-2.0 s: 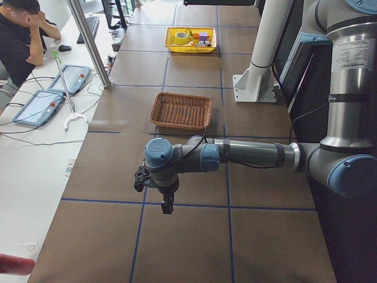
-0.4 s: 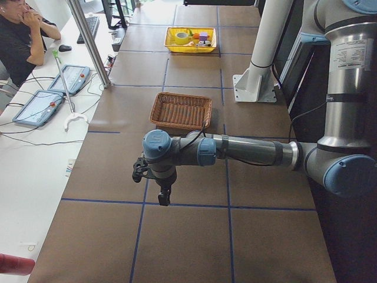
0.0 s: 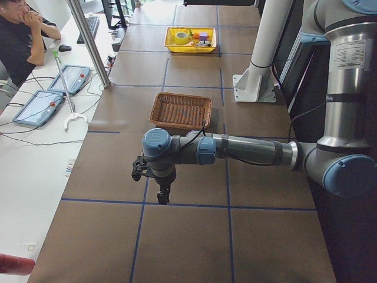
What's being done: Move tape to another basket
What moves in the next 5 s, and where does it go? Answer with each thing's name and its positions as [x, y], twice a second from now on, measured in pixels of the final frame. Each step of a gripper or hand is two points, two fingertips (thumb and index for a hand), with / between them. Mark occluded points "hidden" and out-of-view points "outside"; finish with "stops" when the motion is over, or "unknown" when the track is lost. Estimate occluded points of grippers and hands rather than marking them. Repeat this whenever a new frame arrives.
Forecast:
yellow tape roll: [181, 38] [181, 38] [181, 38] [181, 38] [181, 38] [181, 38] [180, 35] [179, 32] [180, 30] [188, 30] [197, 32]
robot's left gripper: [167, 201]/[172, 180] [167, 201]/[172, 181] [167, 200]/[172, 179] [167, 199]/[172, 178] [167, 198]/[172, 178] [166, 196]/[171, 175] [166, 194]/[171, 173] [163, 183]/[167, 163] [159, 131]/[158, 112] [169, 85]/[167, 68] [185, 60]/[183, 43]
robot's right gripper: [190, 10]/[189, 6] [189, 13]/[187, 9] [185, 24]/[183, 20] [185, 33]/[182, 29] [184, 37]/[182, 33] [183, 39]/[182, 36] [183, 38]/[182, 37] [181, 35]/[181, 34] [183, 30]/[184, 30] [191, 34]/[192, 35] [199, 38]/[200, 39]

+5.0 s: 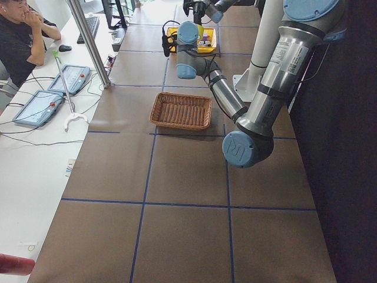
yellow tape roll: [196, 32] [205, 27] [205, 23] [204, 20] [206, 20] [208, 21] [209, 21] [209, 22] [209, 23] [197, 39] [191, 59]
robot's left gripper: [185, 62]/[182, 44] [194, 42]/[191, 24] [203, 31]/[201, 14] [207, 27]/[205, 9] [208, 24]/[206, 7] [209, 23]/[206, 6] [208, 21]/[207, 8] [208, 15]/[208, 14] [208, 14]/[208, 14] [200, 27]/[200, 27] [189, 58]/[189, 58]
robot's right gripper: [199, 38]/[199, 39] [209, 36]/[209, 38] [210, 33]/[210, 35] [209, 30]/[210, 32] [211, 30]/[212, 32] [213, 31]/[214, 33] [214, 31]/[215, 33] [213, 27]/[216, 35] [211, 22]/[216, 35] [205, 22]/[209, 33] [194, 26]/[198, 34]

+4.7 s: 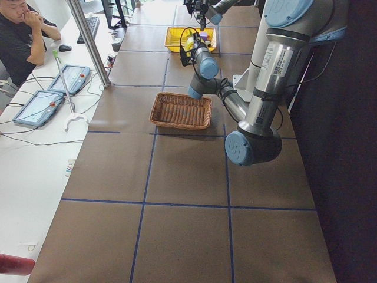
yellow tape roll: [193, 45] [189, 66] [185, 87] [183, 101] [182, 106] [182, 112] stops
robot's left gripper: [195, 39]/[195, 39] [187, 67]/[187, 67] [181, 86]/[181, 86] [182, 97]/[182, 97] [181, 105]/[181, 105] [182, 109]/[182, 109] [181, 111]/[181, 106] [172, 100]/[173, 89] [155, 111]/[161, 99] [133, 164]/[146, 148] [134, 199]/[147, 179]
robot's right gripper: [201, 23]/[205, 34] [191, 27]/[194, 34] [185, 27]/[189, 31] [185, 28]/[189, 31] [186, 29]/[189, 32] [185, 30]/[189, 33] [185, 30]/[189, 33] [183, 29]/[187, 31] [184, 24]/[185, 23] [187, 11]/[187, 7] [191, 3]/outside

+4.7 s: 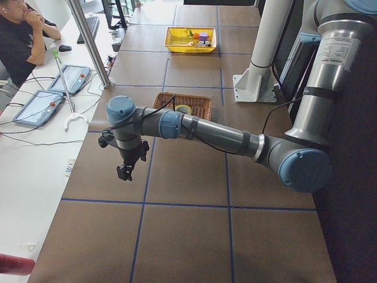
human hand on the left: [25, 15]/[32, 12] [25, 15]/[32, 12] [25, 15]/[32, 12] [25, 15]/[32, 12] [25, 14]/[32, 11] [24, 13]/[31, 11] [32, 28]/[39, 29] [42, 46]/[47, 50] outside outside outside
human hand on the right: [31, 14]/[29, 12] [31, 14]/[29, 12] [31, 14]/[29, 12] [31, 14]/[29, 12] [31, 14]/[29, 11] [31, 13]/[28, 11] [25, 27]/[21, 27] [18, 43]/[13, 45] [23, 32]/[19, 31] [28, 18]/[26, 14] [30, 13]/[29, 8]
robot's left gripper: [131, 180]/[144, 163] [142, 205]/[153, 183] [159, 199]/[164, 177] [165, 204]/[168, 182] [166, 208]/[170, 186] [167, 208]/[171, 186] [166, 208]/[170, 186] [167, 209]/[170, 187] [167, 210]/[171, 188] [165, 208]/[170, 186] [164, 207]/[168, 185]
robot's right gripper: [189, 7]/[188, 3] [193, 2]/outside [195, 3]/outside [196, 4]/outside [196, 6]/[195, 1] [196, 8]/[195, 3] [196, 8]/[195, 4] [197, 10]/[196, 5] stops

